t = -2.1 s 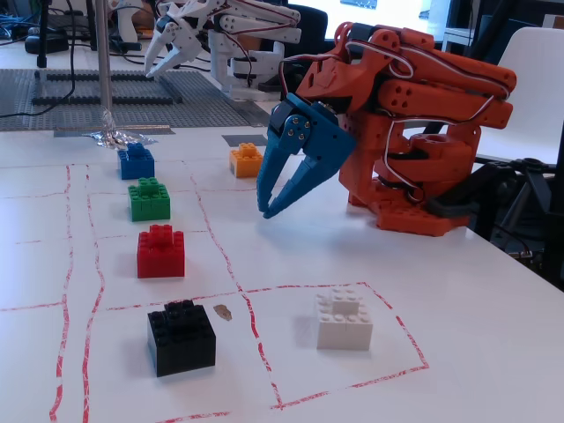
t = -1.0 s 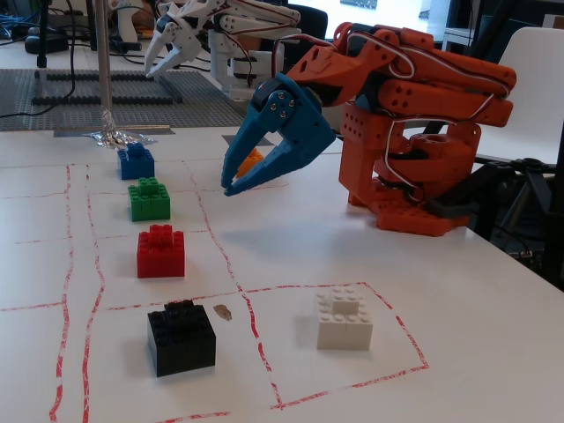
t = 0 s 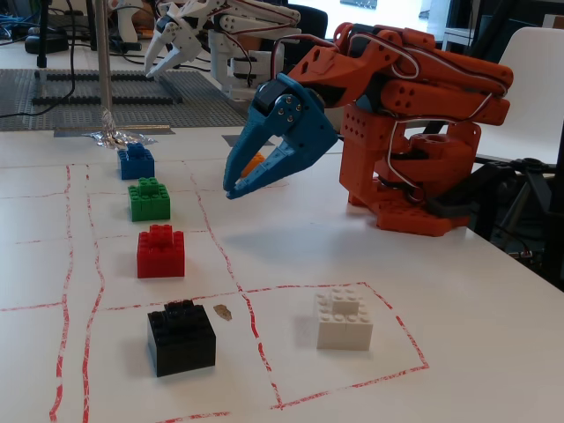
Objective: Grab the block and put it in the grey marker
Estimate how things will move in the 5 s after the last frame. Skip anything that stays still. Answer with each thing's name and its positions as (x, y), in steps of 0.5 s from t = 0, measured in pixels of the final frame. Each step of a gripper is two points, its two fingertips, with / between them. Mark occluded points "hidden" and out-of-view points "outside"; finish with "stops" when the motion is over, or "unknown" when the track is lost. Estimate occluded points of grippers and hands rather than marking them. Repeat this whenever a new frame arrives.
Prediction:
red block: (160, 253) (160, 253) (160, 253) (160, 253) (160, 253) (160, 253) (160, 253) (169, 251) (184, 226) (234, 155) (262, 112)
gripper: (228, 197)/(228, 197) (232, 200)/(232, 200) (242, 169)/(242, 169) (220, 181)/(224, 181) (203, 224)/(273, 222) (204, 229)/(298, 221) (204, 248)/(293, 237) (199, 270)/(265, 260) (201, 272)/(240, 267) (235, 158)/(272, 158) (270, 129)/(299, 128)

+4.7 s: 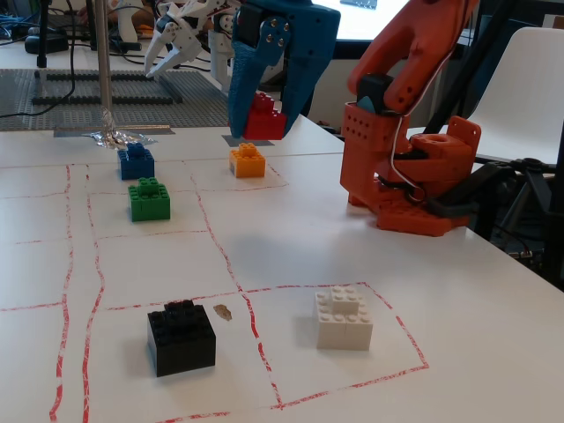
red block: (264, 119) (262, 108) (254, 112) (248, 118) (243, 128) stops
gripper: (270, 146)/(301, 143) (270, 130)/(297, 128) (257, 129)/(282, 128) (256, 134)/(279, 134) (254, 146)/(277, 145) (259, 142)/(306, 141) (291, 100)/(328, 97) (257, 131)/(259, 130) (212, 174)/(212, 174) (220, 198)/(220, 198) (220, 188)/(220, 188)

